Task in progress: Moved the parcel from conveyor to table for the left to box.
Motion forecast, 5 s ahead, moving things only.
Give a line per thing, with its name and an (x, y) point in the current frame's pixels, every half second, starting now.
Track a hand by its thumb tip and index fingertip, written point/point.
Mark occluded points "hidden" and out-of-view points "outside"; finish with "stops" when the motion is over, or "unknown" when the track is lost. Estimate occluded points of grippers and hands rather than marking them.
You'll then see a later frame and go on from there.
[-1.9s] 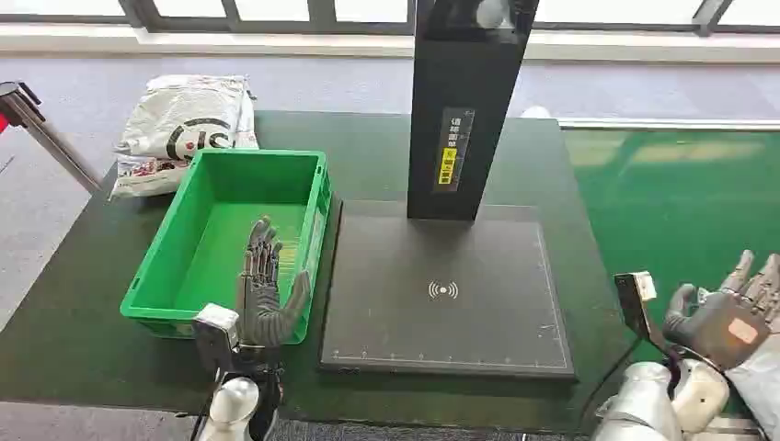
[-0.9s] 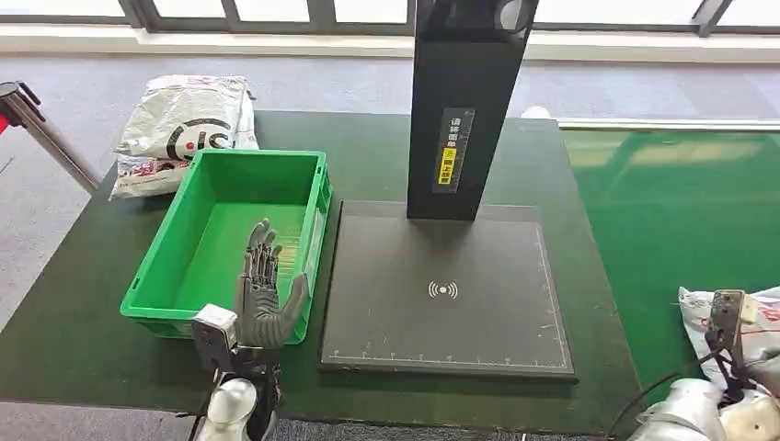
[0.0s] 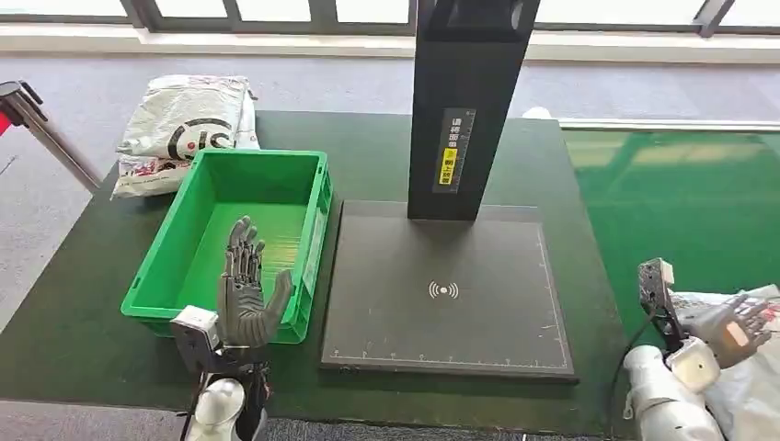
white printed mailer bag: (734, 358) (728, 357) (718, 355) (706, 351) (695, 347) (719, 295) (645, 273) (546, 258) (483, 253) (472, 250) (481, 249)
left robot hand: (286, 272)/(246, 218) (274, 272)/(233, 221) (267, 273)/(226, 223) (266, 275)/(226, 224) (264, 277)/(225, 225) (261, 277)/(220, 227) (263, 278)/(222, 230) (267, 280)/(226, 232) (273, 280)/(233, 232) (277, 281)/(238, 232) (279, 281)/(240, 233)
right robot hand: (695, 322)/(746, 296) (703, 340)/(758, 326) (705, 346)/(759, 340) (698, 342)/(741, 341) (690, 337)/(724, 342) (720, 303)/(761, 303) (648, 285)/(687, 272) (549, 271)/(585, 243) (486, 269)/(512, 231) (483, 262)/(498, 223) (500, 253)/(506, 219)

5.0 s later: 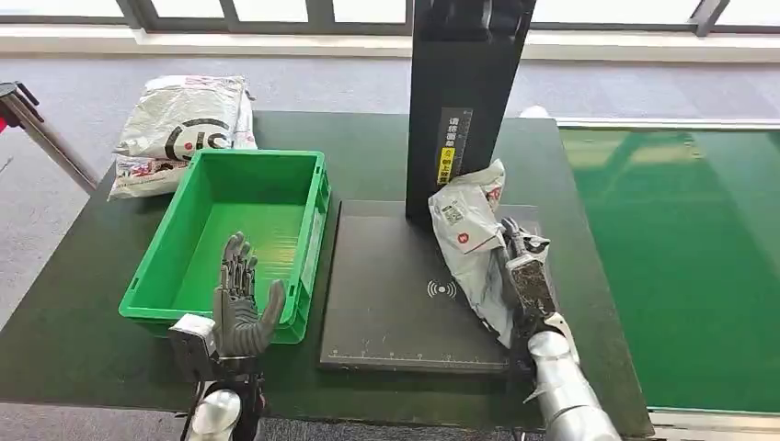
white printed mailer bag: (481, 249) (474, 252) (468, 258) (467, 260) (470, 263) (472, 267) (476, 279) (477, 287) (462, 295) (452, 280) (356, 203)
white printed mailer bag: hidden hidden hidden hidden hidden hidden hidden (777, 275) (774, 280) (770, 284) (767, 290)
left robot hand: (279, 281)/(240, 233) (280, 281)/(240, 231) (283, 280)/(242, 231) (284, 281)/(244, 231) (388, 262)/(361, 194) (458, 265)/(445, 214) (467, 295)/(460, 259) (461, 307)/(464, 281) (452, 305)/(442, 281) (442, 288)/(423, 264) (355, 232)/(329, 208)
right robot hand: (500, 253)/(506, 219) (513, 247)/(508, 219) (509, 250)/(506, 223) (524, 256)/(515, 223) (601, 234)/(585, 173) (640, 217)/(679, 157) (620, 215)/(690, 163) (614, 216)/(689, 166) (616, 218)/(693, 172) (617, 223)/(694, 180) (622, 232)/(700, 189)

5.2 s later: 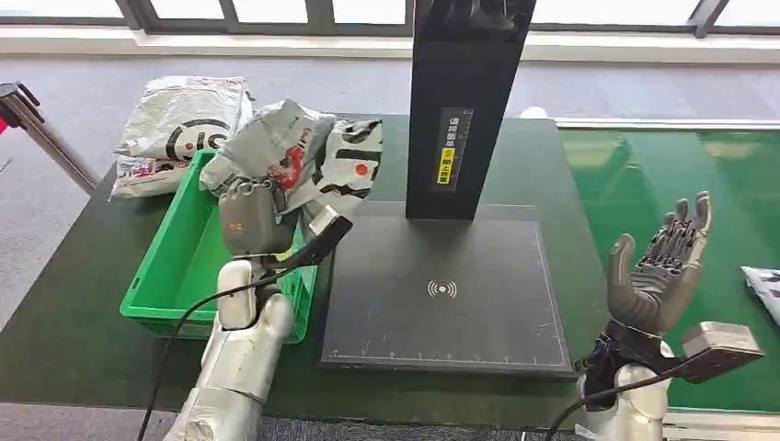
white printed mailer bag: (292, 164) (200, 171) (218, 212) (235, 254) stops
white printed mailer bag: (765, 292) (762, 296) (759, 303) (756, 309) (753, 313) (756, 324) (752, 329) (747, 334) (743, 338) (737, 339) (732, 339)
left robot hand: (300, 207)/(271, 182) (211, 220)/(174, 200) (192, 208)/(144, 186) (173, 196)/(113, 173) (251, 197)/(227, 156) (318, 253)/(300, 186) (325, 264)/(307, 195) (325, 270)/(306, 201) (322, 276)/(304, 206) (317, 280)/(301, 210) (312, 285)/(299, 214)
right robot hand: (625, 236)/(704, 192) (628, 236)/(707, 190) (629, 236)/(711, 192) (630, 236)/(716, 193) (617, 249)/(656, 205) (686, 268)/(734, 225) (700, 272)/(748, 231) (716, 279)/(765, 241) (724, 291)/(774, 258) (721, 312)/(772, 285) (718, 332)/(770, 313)

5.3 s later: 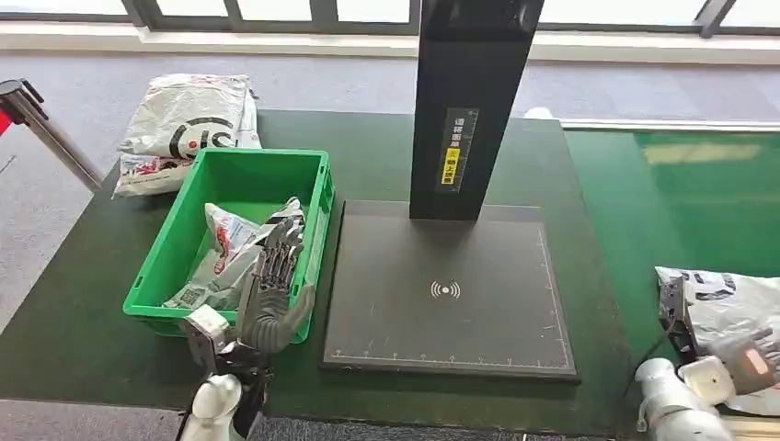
white printed mailer bag: (729, 340) (724, 341) (715, 344) (704, 347) (700, 341) (695, 335) (690, 329) (687, 329) (684, 329) (683, 332) (683, 335)
left robot hand: (310, 287)/(297, 217) (307, 286)/(295, 218) (296, 284)/(271, 223) (295, 284)/(269, 222) (293, 283)/(267, 222) (292, 282)/(265, 222) (290, 281)/(263, 222) (291, 282)/(264, 222) (291, 283)/(264, 223) (294, 283)/(268, 222) (298, 284)/(272, 221)
right robot hand: (717, 345)/(769, 329) (696, 353)/(756, 342) (690, 353)/(734, 346) (685, 348)/(720, 340) (679, 333)/(719, 321) (674, 318)/(718, 303) (668, 303)/(717, 284) (662, 309)/(711, 297) (657, 316)/(706, 309) (657, 324)/(700, 318) (658, 332)/(693, 325)

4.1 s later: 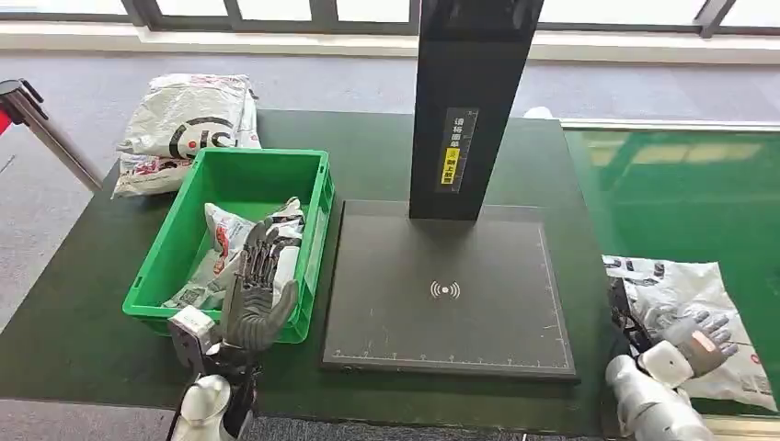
white printed mailer bag: (684, 329) (683, 333) (682, 336) (690, 289) (698, 241) (543, 250) (473, 255) (460, 258) (446, 261) (435, 268) (431, 270)
white printed mailer bag: hidden hidden (773, 278) (771, 281) (769, 284) (765, 286) (761, 290) (758, 294) (755, 298) (752, 303) (749, 308)
left robot hand: (291, 283)/(264, 223) (295, 283)/(269, 222) (299, 284)/(273, 220) (299, 283)/(272, 220) (299, 281)/(272, 220) (299, 277)/(274, 215) (300, 274)/(277, 212) (301, 271)/(279, 210) (303, 269)/(281, 208) (307, 270)/(284, 209) (337, 274)/(315, 206)
right robot hand: (656, 317)/(704, 312) (657, 325)/(698, 319) (658, 334)/(692, 326) (668, 306)/(706, 296) (678, 279)/(719, 266) (546, 281)/(574, 256) (489, 281)/(511, 246) (481, 281)/(504, 236) (473, 280)/(496, 226) (524, 264)/(524, 214) (591, 251)/(581, 203)

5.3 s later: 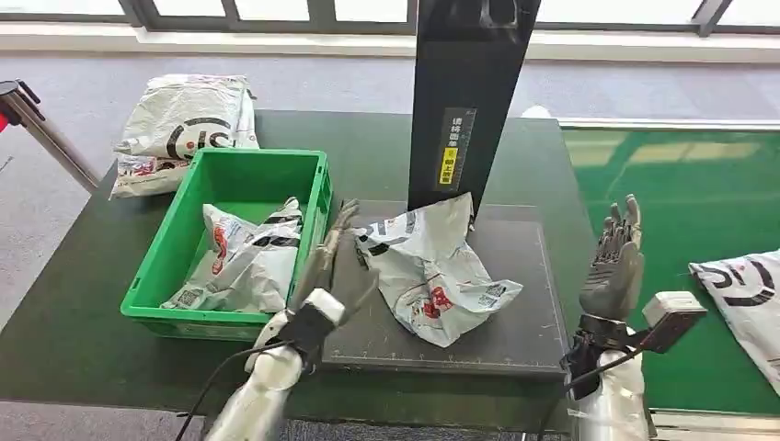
white printed mailer bag: (431, 270) (431, 270) (434, 283) (431, 294) (420, 250) (345, 191) (229, 202) (226, 204) (223, 206) stops
white printed mailer bag: (747, 312) (743, 317) (740, 320) (735, 323) (729, 324) (724, 325) (719, 326) (713, 326) (707, 326) (700, 328) (698, 328)
left robot hand: (375, 278)/(356, 201) (436, 263)/(424, 218) (436, 295)/(431, 263) (429, 305)/(414, 277) (431, 266)/(412, 235) (356, 231)/(334, 186) (253, 231)/(224, 203) (227, 221)/(183, 190) (201, 211)/(142, 177) (123, 195)/(42, 161) (199, 215)/(143, 173)
right robot hand: (631, 245)/(631, 196) (680, 259)/(691, 192) (642, 229)/(713, 200) (635, 235)/(713, 207) (630, 240)/(709, 214) (634, 241)/(712, 216) (630, 242)/(708, 216) (620, 240)/(696, 212) (611, 238)/(684, 209) (615, 241)/(690, 217) (647, 255)/(708, 222)

